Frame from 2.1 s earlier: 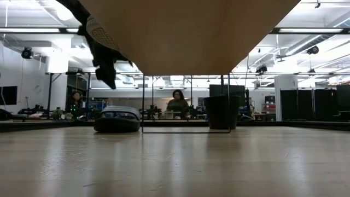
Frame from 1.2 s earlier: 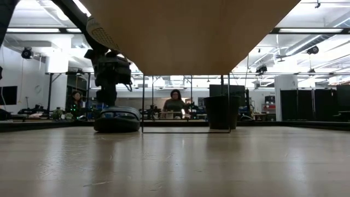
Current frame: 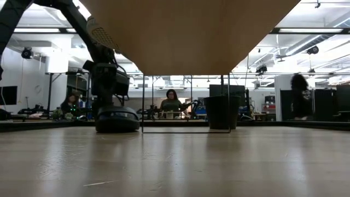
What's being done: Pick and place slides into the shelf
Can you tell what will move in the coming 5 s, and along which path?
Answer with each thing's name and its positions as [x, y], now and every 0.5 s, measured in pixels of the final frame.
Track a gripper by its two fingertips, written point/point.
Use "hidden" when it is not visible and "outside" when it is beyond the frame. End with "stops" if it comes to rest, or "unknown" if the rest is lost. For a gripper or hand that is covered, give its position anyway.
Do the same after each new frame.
black slide sandal with striped strap: [118, 120] [118, 120] [114, 118] [111, 113] [111, 91] hidden hidden hidden hidden hidden hidden
left gripper: [106, 123]/[102, 119] [104, 123]/[101, 119] [101, 120]/[98, 117] [99, 115]/[95, 111] [97, 94]/[93, 91] outside outside outside outside outside outside

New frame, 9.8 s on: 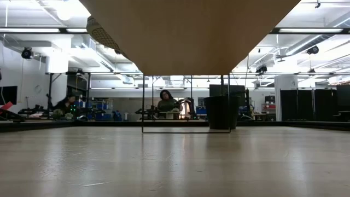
white sneaker: [114, 33] [114, 33] [114, 33] [114, 33] [114, 33] [113, 33] [112, 33] [111, 33] [109, 33] [107, 34] [105, 34]

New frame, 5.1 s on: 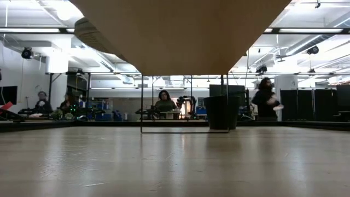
wooden shelf with black wire legs: [182, 47] [172, 47] [171, 47] [170, 47] [170, 47] [170, 47] [170, 47] [163, 47] stops
white sneaker: [104, 34] [99, 36] [97, 36] [96, 35] [97, 35] [97, 36] [96, 36] [91, 36] stops

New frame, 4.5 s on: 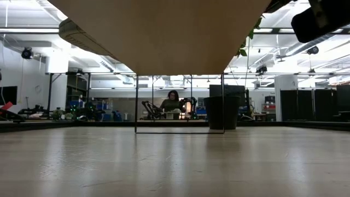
right gripper: [264, 12]/[261, 5] [266, 8]/[264, 3] [268, 4]/[266, 1] [274, 9]/[270, 3] [263, 6]/[259, 2] [238, 12]/[235, 5] outside outside outside outside outside

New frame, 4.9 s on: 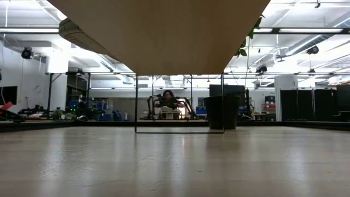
wooden shelf with black wire legs: [164, 47] [161, 47] [158, 47] [155, 47] stops
white sneaker: [92, 34] [88, 33] [83, 31] [79, 29] [77, 27] [77, 26] [76, 29] stops

